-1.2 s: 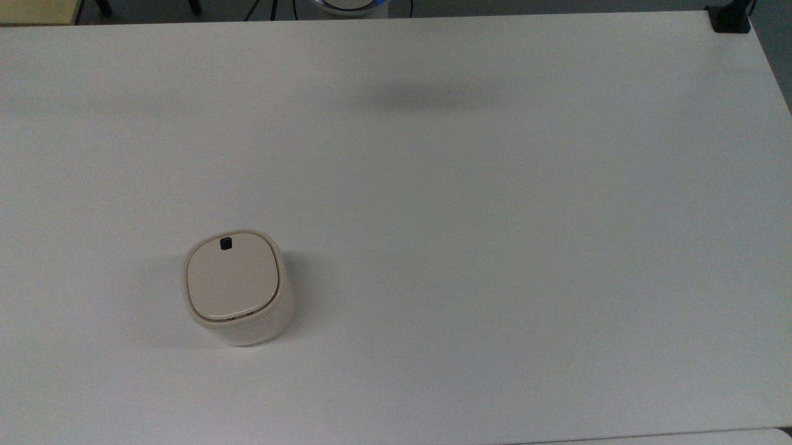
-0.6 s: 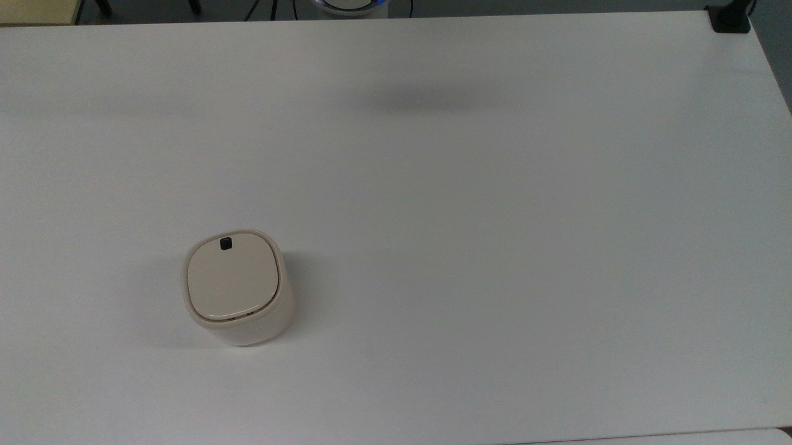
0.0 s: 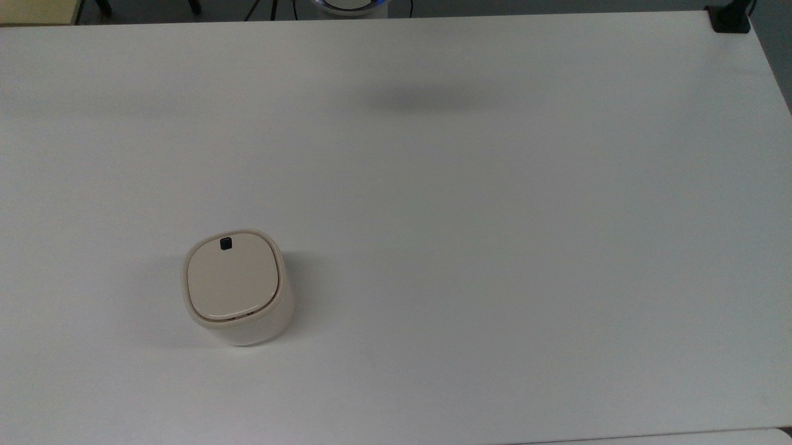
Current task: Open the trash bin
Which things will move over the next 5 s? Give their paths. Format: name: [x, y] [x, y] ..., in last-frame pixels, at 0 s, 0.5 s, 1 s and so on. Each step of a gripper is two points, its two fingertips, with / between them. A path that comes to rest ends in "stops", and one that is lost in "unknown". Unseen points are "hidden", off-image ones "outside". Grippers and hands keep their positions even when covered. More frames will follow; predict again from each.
gripper: [298, 2]/[370, 3] [298, 2]/[370, 3] [298, 3]/[370, 4] [311, 14]/[377, 14] [328, 75]/[347, 76] [290, 159]/[291, 159] [236, 218]/[236, 218] [227, 241]/[228, 241] [227, 259]/[228, 259] [216, 246]/[216, 246] [209, 146]/[213, 148]

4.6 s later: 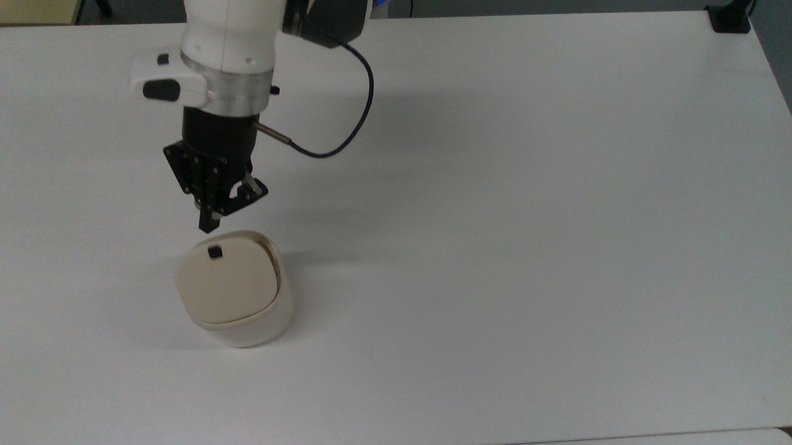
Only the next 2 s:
gripper: [209, 230]/[209, 230] [221, 123]/[226, 126] [282, 47]/[303, 54] [264, 20]/[335, 27] [269, 23]/[340, 29]

